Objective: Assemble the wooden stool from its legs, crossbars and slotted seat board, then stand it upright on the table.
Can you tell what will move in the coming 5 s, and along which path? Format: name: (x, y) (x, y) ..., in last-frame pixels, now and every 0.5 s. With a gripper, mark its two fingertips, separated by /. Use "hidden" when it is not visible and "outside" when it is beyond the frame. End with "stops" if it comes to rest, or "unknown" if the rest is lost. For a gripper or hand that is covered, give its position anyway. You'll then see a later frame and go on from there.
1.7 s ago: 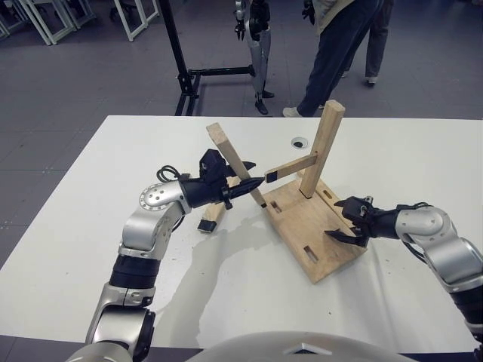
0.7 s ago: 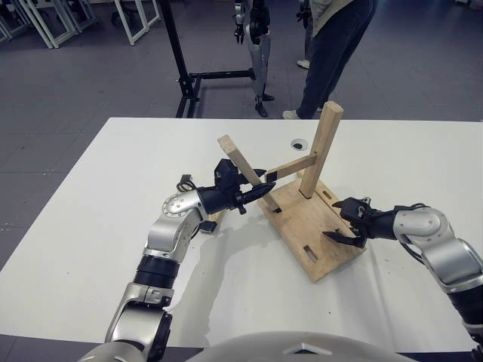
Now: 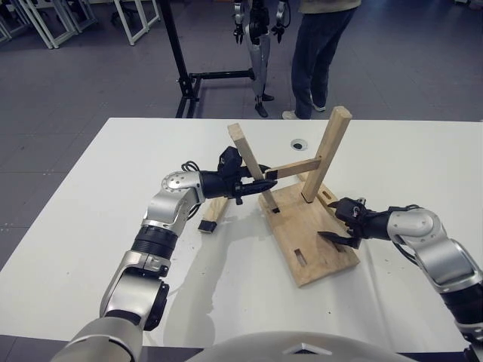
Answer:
wooden stool leg: (325, 156) (330, 161) (331, 162) (330, 161) (331, 161) (333, 161) stops
wooden stool leg: (254, 167) (255, 169) (255, 168) (254, 167) (254, 166) (257, 166) (259, 165) (259, 166) (259, 166) (261, 164) (263, 163)
right gripper: (317, 232)/(327, 205) (311, 232)/(321, 205) (302, 222)/(312, 195) (289, 203)/(300, 172) (283, 191)/(291, 159) (282, 184)/(286, 161) (281, 177)/(281, 162) (281, 177)/(281, 162) (281, 175)/(281, 159) stops

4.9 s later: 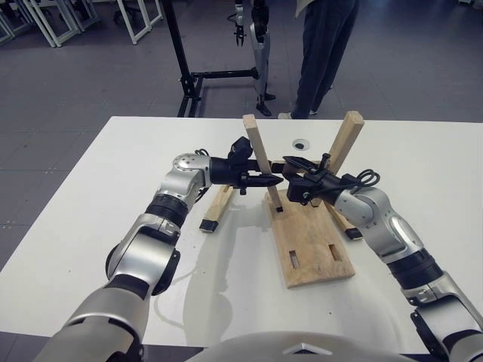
slotted wooden seat board: (309, 236) (308, 236) (308, 235) (307, 235) (307, 235) (306, 235) (306, 234) (305, 234) (300, 232) (296, 232) (299, 234)
wooden stool leg: (336, 159) (336, 160) (336, 160) (337, 161) (337, 161) (337, 161) (337, 161) (336, 160) (329, 160) (325, 159) (331, 161)
left gripper: (277, 165)/(284, 179) (278, 166)/(285, 180) (279, 166)/(286, 180) (280, 166)/(287, 180) (281, 167)/(287, 182) (280, 171)/(287, 185) (281, 171)/(288, 186) (280, 170)/(286, 185) (275, 169)/(280, 184) (271, 168)/(276, 184) (274, 168)/(277, 189)
right gripper: (282, 173)/(282, 157) (281, 184)/(284, 159) (280, 191)/(287, 158) (283, 171)/(296, 138) (284, 130)/(304, 113) (273, 162)/(282, 140) (292, 130)/(306, 112) (345, 28)/(371, 18) (329, 117)/(351, 108) (315, 193)/(331, 184) (303, 216)/(313, 201)

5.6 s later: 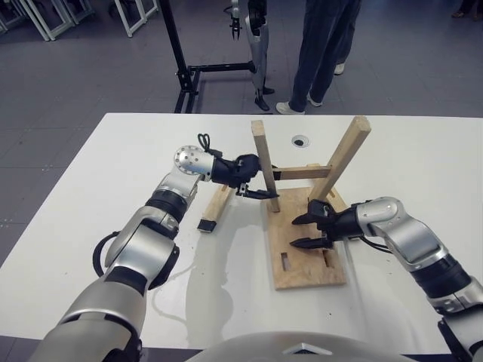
slotted wooden seat board: (303, 236) (308, 239) (305, 235) (297, 225) stops
short wooden crossbar: (302, 173) (305, 175) (303, 171) (306, 163) stops
wooden stool leg: (266, 167) (269, 170) (269, 165) (272, 153) stops
short wooden crossbar: hidden (180, 195) (180, 195) (180, 195) (180, 195) (180, 195) (173, 196) (184, 137) (201, 111) (221, 106) (241, 102)
left gripper: (277, 167)/(279, 195) (257, 170)/(251, 205) (203, 152)/(220, 183) (156, 157)/(197, 158) (160, 198)/(197, 199) (160, 199)/(184, 200) (165, 204)/(177, 204) (172, 154)/(190, 157) (185, 132)/(206, 137) (202, 129)/(224, 135) (219, 125)/(242, 132)
right gripper: (290, 244)/(291, 222) (283, 248)/(285, 225) (268, 230)/(273, 211) (256, 208)/(269, 188) (256, 204)/(271, 186) (259, 197)/(275, 178) (263, 189)/(281, 171) (255, 148)/(266, 139) (248, 114)/(259, 109) (241, 86)/(256, 79) (235, 58)/(253, 49)

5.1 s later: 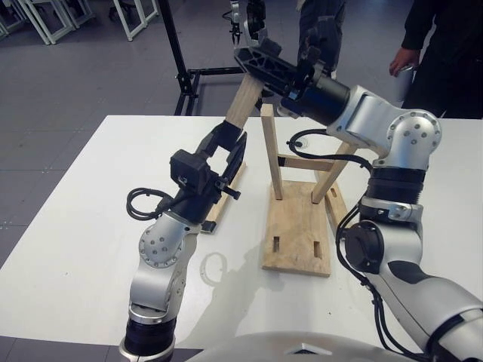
short wooden crossbar: (244, 101) (299, 52) (374, 159) (343, 175) (343, 175) (343, 175) (344, 176) (344, 176) (368, 191) (387, 198) (391, 197)
wooden stool leg: (336, 201) (336, 201) (336, 201) (334, 202) (334, 202) (335, 201) (336, 200) (337, 200) (360, 214) (377, 220) (380, 221)
left gripper: (223, 124)/(246, 132) (225, 153)/(252, 166) (210, 164)/(235, 172) (211, 168)/(237, 175) stops
right gripper: (234, 53)/(253, 43) (311, 9)/(328, 2) (381, 133)/(398, 127) (350, 153)/(358, 150) (351, 153)/(358, 150) (351, 153)/(360, 150) (350, 154)/(359, 151) (348, 157)/(356, 153) (370, 170)/(380, 168) (390, 175)/(401, 174) (388, 160)/(423, 162)

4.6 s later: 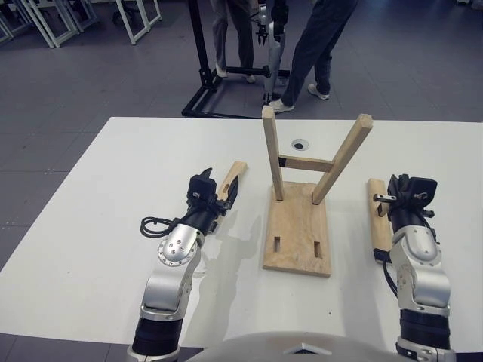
short wooden crossbar: (390, 198) (391, 196) (392, 195) (392, 196) (392, 198) (392, 199) (393, 199) (394, 199) (406, 194) (426, 0) (297, 55)
wooden stool leg: (380, 220) (380, 221) (380, 221) (380, 221) (380, 222) (381, 223) (380, 223) (380, 223) (391, 218) (381, 44) (234, 112)
left gripper: (212, 167)/(238, 176) (213, 167)/(239, 175) (218, 165)/(243, 173) (218, 166)/(244, 173) (219, 168)/(245, 175) (220, 170)/(245, 177) (219, 171)/(245, 177) (219, 171)/(244, 177) (217, 179)/(241, 180) (226, 137)/(224, 147) (278, 158)/(272, 158)
right gripper: (393, 175)/(405, 174) (387, 156)/(427, 159) (417, 86)/(462, 87) (423, 67)/(469, 68) (392, 128)/(436, 128) (361, 190)/(404, 189) (366, 210)/(402, 209) (371, 230)/(401, 229) (384, 232)/(405, 231) (383, 72)/(403, 74) (284, 160)/(294, 143)

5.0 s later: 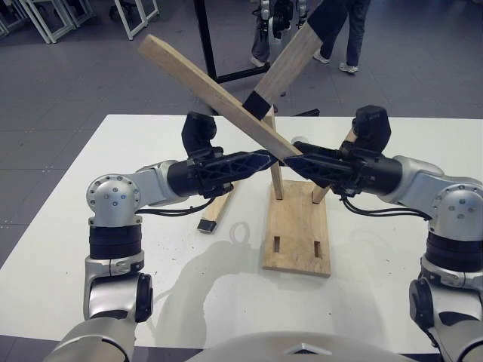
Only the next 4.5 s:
short wooden crossbar: (297, 55) (299, 108) (295, 110) (248, 78) (285, 137) (285, 161) (285, 185) (286, 204) (292, 209) (295, 217)
wooden stool leg: (234, 112) (232, 138) (230, 140) (194, 117) (225, 152) (231, 174) (237, 195) (242, 211) (247, 207) (248, 210)
left gripper: (278, 158)/(272, 158) (282, 146)/(270, 150) (275, 143)/(268, 146) (233, 114)/(227, 115) (257, 154)/(265, 167) (259, 172)/(266, 188) (262, 190)/(268, 208) (265, 204)/(269, 224) (272, 204)/(273, 225) (276, 209)/(275, 230)
right gripper: (284, 160)/(294, 143) (270, 193)/(278, 174) (268, 192)/(276, 175) (287, 201)/(290, 176) (314, 226)/(334, 203) (318, 215)/(341, 195) (322, 204)/(348, 186) (323, 196)/(352, 180) (315, 200)/(345, 185) (306, 206)/(335, 189)

